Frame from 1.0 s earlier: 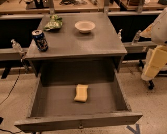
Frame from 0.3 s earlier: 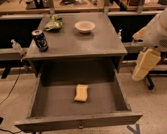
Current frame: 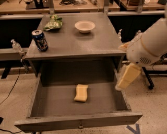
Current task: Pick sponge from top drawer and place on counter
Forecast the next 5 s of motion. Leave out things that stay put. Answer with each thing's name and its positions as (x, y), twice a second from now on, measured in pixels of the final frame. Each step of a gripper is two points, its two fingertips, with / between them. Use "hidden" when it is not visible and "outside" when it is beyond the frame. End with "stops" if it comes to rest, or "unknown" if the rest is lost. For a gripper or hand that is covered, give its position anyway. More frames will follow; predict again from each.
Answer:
yellow sponge: (81, 93) (81, 93) (81, 93) (81, 93) (81, 93) (81, 93) (81, 93) (81, 93) (81, 93) (81, 90) (83, 78)
robot gripper: (118, 89)/(118, 48) (97, 89)/(99, 52) (90, 91)/(93, 57) (90, 94)/(93, 62) (91, 96)/(94, 67) (88, 103)/(90, 74) (84, 106)/(85, 78) (80, 107)/(81, 81) (78, 102)/(80, 84) (78, 98)/(80, 81) (81, 87)/(81, 68)

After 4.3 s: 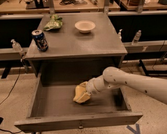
yellow sponge: (80, 94) (82, 82) (84, 70) (84, 59) (81, 51) (78, 46) (78, 46) (78, 45) (79, 43) (78, 45) (78, 45)
robot gripper: (77, 102)/(79, 85) (80, 91)/(81, 72) (83, 80)/(82, 60) (84, 70)/(82, 49) (80, 60)/(79, 43) (77, 53)/(77, 39) (76, 53)/(76, 39) (76, 53)/(77, 37) (77, 54)/(80, 33) (75, 54)/(77, 33) (75, 53)/(77, 32)

